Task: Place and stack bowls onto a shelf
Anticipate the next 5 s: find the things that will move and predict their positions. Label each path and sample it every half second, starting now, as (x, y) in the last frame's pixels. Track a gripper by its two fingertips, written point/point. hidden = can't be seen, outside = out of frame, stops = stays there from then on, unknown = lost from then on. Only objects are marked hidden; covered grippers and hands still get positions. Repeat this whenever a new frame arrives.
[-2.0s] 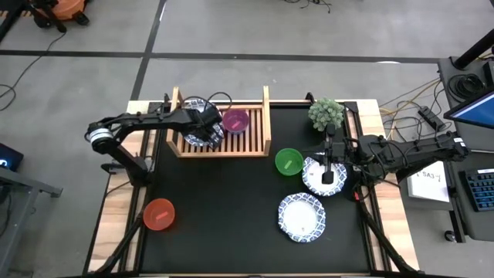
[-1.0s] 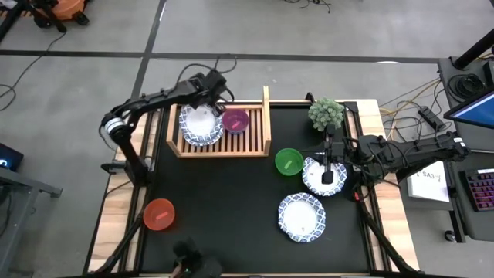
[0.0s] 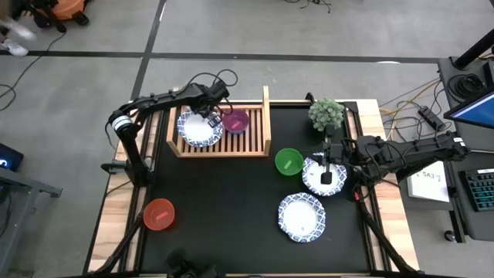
green plastic bowl: (289, 161) (289, 161) (289, 161) (289, 161) (289, 161) (289, 161) (289, 162) (288, 162) (288, 162) (281, 168) (272, 173)
left gripper: (216, 126)/(221, 122) (221, 127)/(225, 123) (224, 133)/(227, 129) (230, 167)/(230, 165) (230, 177)/(230, 174) (232, 181)/(232, 178) (232, 183)/(232, 181) (232, 182)/(232, 179) (232, 180)/(232, 178) (224, 172)/(224, 169) (215, 163)/(215, 160)
right gripper: (302, 149)/(302, 156) (301, 148)/(301, 157) (300, 148)/(300, 158) (294, 154)/(294, 158) (291, 158)/(293, 164) (290, 160)/(294, 170) (287, 164)/(291, 174) (285, 166)/(287, 174) (282, 169)/(284, 174) (279, 173)/(281, 177) (275, 176)/(276, 180)

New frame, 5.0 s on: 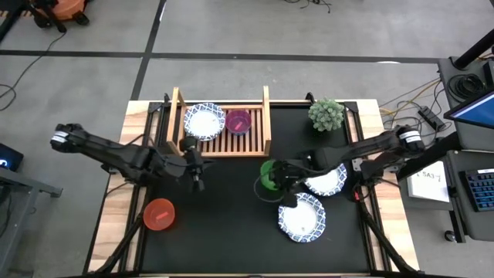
green plastic bowl: (274, 175) (243, 148) (238, 116) (237, 114) (237, 119) stops
left gripper: (215, 163)/(215, 161) (213, 159)/(213, 157) (211, 158)/(211, 155) (212, 158)/(212, 155) (212, 158)/(212, 155) (217, 154)/(216, 151) (227, 136)/(227, 133) (234, 126)/(234, 123) (237, 136)/(238, 133) (228, 166)/(230, 163) (221, 189)/(223, 183)
right gripper: (276, 178)/(278, 181) (252, 155)/(252, 159) (237, 126)/(237, 130) (235, 122)/(235, 126) (234, 124)/(235, 129) (245, 135)/(246, 144) (269, 158)/(269, 167) (270, 171)/(270, 174) (268, 173)/(269, 176) (272, 171)/(275, 176) (281, 170)/(287, 178)

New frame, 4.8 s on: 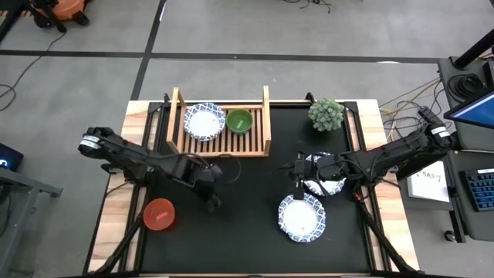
blue-patterned white paper bowl: (302, 217) (302, 217) (302, 217) (300, 216) (289, 210) (274, 203) (259, 197) (253, 195) (251, 197) (235, 167) (217, 127)
left gripper: (219, 188)/(221, 185) (224, 191)/(227, 182) (229, 193)/(233, 179) (231, 195)/(235, 177) (234, 195)/(238, 177) (237, 195)/(242, 178) (241, 196)/(246, 180) (243, 191)/(246, 185) (240, 191)/(241, 187) (223, 160)/(224, 157) (203, 124)/(204, 120)
right gripper: (276, 168)/(283, 175) (288, 173)/(295, 184) (297, 180)/(303, 192) (294, 192)/(297, 198) (287, 191)/(289, 195) (278, 188)/(280, 192) (269, 184)/(270, 188) (265, 183)/(268, 189) (264, 172)/(270, 187) (268, 162)/(275, 180) (271, 160)/(278, 178)

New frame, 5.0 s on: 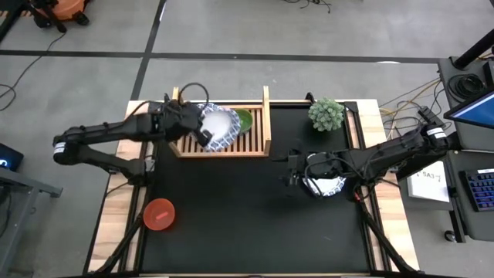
blue-patterned white paper bowl: (217, 127) (210, 122) (205, 118) (204, 118) (202, 119) (202, 123) stops
left gripper: (203, 124)/(204, 120) (197, 118)/(199, 115) (193, 114)/(195, 111) (193, 115)/(196, 110) (191, 118)/(197, 108) (191, 119)/(199, 107) (194, 128)/(200, 114) (216, 150)/(214, 134) (223, 156)/(218, 139) (221, 160)/(218, 143) (204, 174)/(208, 157)
right gripper: (271, 160)/(278, 178) (271, 160)/(278, 178) (271, 160)/(278, 178) (271, 160)/(277, 178) (271, 160)/(276, 178) (271, 160)/(274, 176) (270, 160)/(271, 175) (274, 175)/(274, 186) (290, 172)/(292, 185) (296, 169)/(299, 183) (298, 168)/(302, 183)

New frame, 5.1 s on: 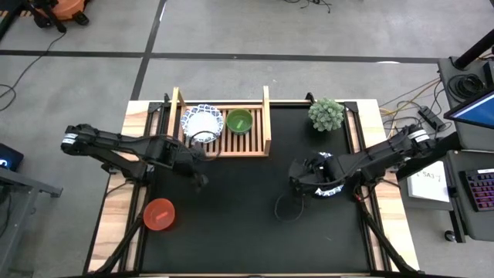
orange plastic bowl: (159, 214) (159, 214) (159, 214) hidden (165, 212) (190, 207) (229, 169) (237, 128) (236, 113) (237, 116) (239, 120)
left gripper: (200, 178)/(205, 161) (173, 213)/(187, 201) (167, 220)/(180, 210) (163, 226)/(173, 219) (169, 224)/(173, 221) (186, 218)/(190, 215) (224, 188)/(222, 185) (240, 142)/(239, 138) (235, 123)/(235, 120) (237, 126)/(237, 122) (237, 128)/(238, 123)
right gripper: (299, 168)/(303, 183) (301, 167)/(306, 181) (301, 167)/(306, 181) (302, 167)/(306, 181) (299, 169)/(304, 184) (291, 173)/(295, 190) (289, 174)/(293, 191) stops

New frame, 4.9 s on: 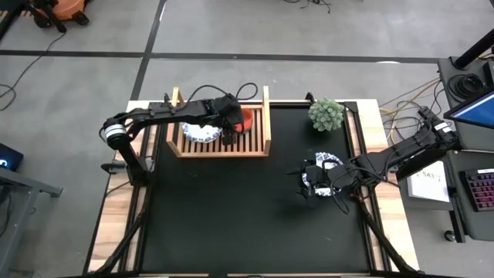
blue-patterned white paper bowl: (324, 174) (324, 174) (324, 174) (324, 174) (324, 174) (324, 174) (324, 174) (323, 174) (310, 179) (274, 191) (265, 194)
left gripper: (237, 128)/(238, 124) (237, 127)/(238, 122) (240, 127)/(241, 122) (243, 127)/(244, 123) (245, 142)/(245, 136) (240, 153)/(240, 146) (233, 158)/(233, 151) (234, 158)/(234, 152) (238, 161)/(237, 155) (243, 177)/(245, 166) (249, 188)/(250, 179)
right gripper: (286, 174)/(294, 192) (286, 174)/(294, 192) (286, 174)/(293, 191) (286, 174)/(293, 191) (286, 170)/(289, 185) (291, 167)/(293, 181) (298, 167)/(302, 179) (301, 173)/(304, 179) (298, 179)/(301, 183) (281, 195)/(280, 199) (275, 198)/(275, 203)

